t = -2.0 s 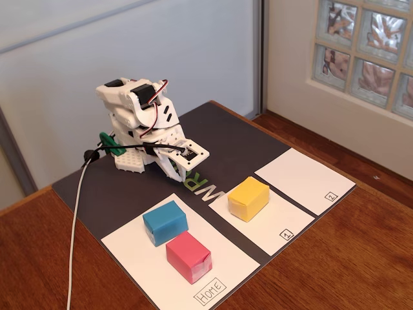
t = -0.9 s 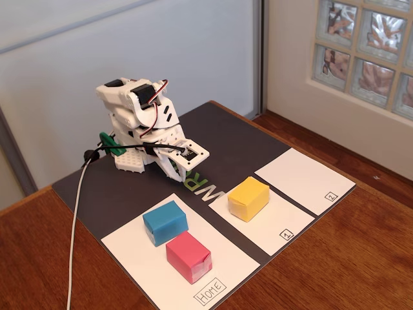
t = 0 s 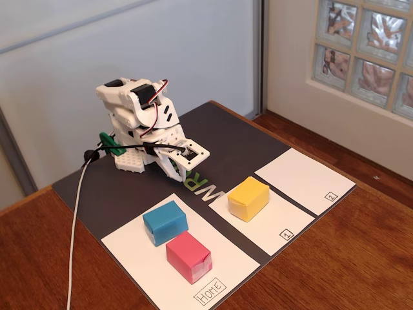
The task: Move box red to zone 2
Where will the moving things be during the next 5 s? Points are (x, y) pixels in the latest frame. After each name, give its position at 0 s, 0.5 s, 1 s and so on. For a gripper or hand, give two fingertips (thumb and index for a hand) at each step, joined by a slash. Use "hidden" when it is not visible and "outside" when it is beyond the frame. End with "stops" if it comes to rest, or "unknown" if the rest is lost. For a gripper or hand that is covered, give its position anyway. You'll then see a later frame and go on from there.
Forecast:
white robot gripper: (180, 181)/(184, 180) (184, 175)/(188, 174) (191, 149)/(195, 148) (187, 152)/(192, 150) (167, 197)/(174, 195) (158, 240)/(176, 228) (153, 252)/(186, 231) (158, 250)/(189, 231) (164, 249)/(192, 230) (164, 250)/(195, 230) (173, 269)/(203, 247)

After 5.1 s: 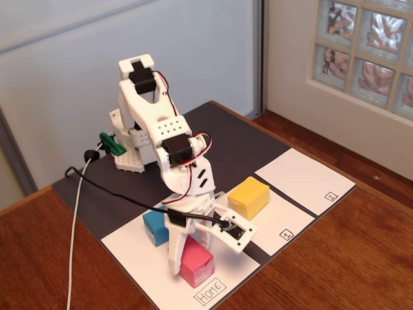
red box: (191, 261) (193, 260) (190, 254) (180, 225) (172, 172) (221, 130) (246, 111) (269, 111) (288, 126) (294, 142) (297, 160)
white robot gripper: (175, 273)/(205, 251) (182, 274)/(206, 254) (179, 267)/(202, 249) (170, 239)/(193, 221) (161, 186)/(184, 168) (217, 143)/(226, 126) (244, 124)/(249, 108) (268, 123)/(272, 108) (285, 138)/(291, 122) (287, 153)/(295, 137) (289, 170)/(299, 154)
human hand: outside outside outside outside outside outside outside outside (0, 285)/(4, 301) (0, 300)/(6, 309) outside

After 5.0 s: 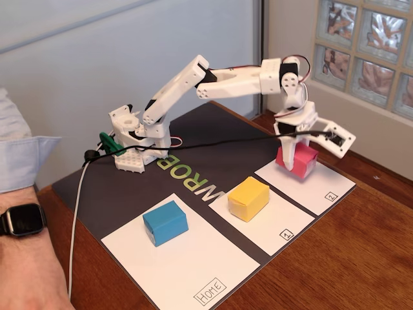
red box: (297, 160) (298, 163) (300, 166) (299, 168) stops
white robot gripper: (289, 170)/(299, 154) (291, 173)/(303, 156) (293, 176)/(307, 158) (292, 174)/(307, 155) (291, 170)/(306, 150) (283, 136)/(290, 125) (241, 108)/(246, 107) (205, 119)/(209, 117) (168, 129)/(172, 128) (168, 135)/(172, 134) (169, 141)/(173, 139)

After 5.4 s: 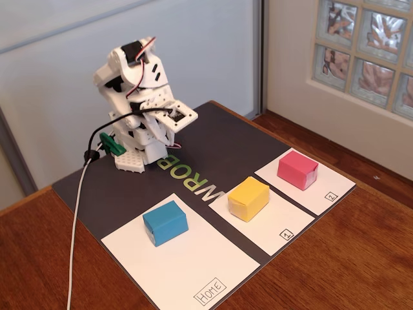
white robot gripper: (170, 145)/(174, 144) (177, 160)/(181, 158) (181, 160)/(185, 159) (183, 169)/(187, 168) stops

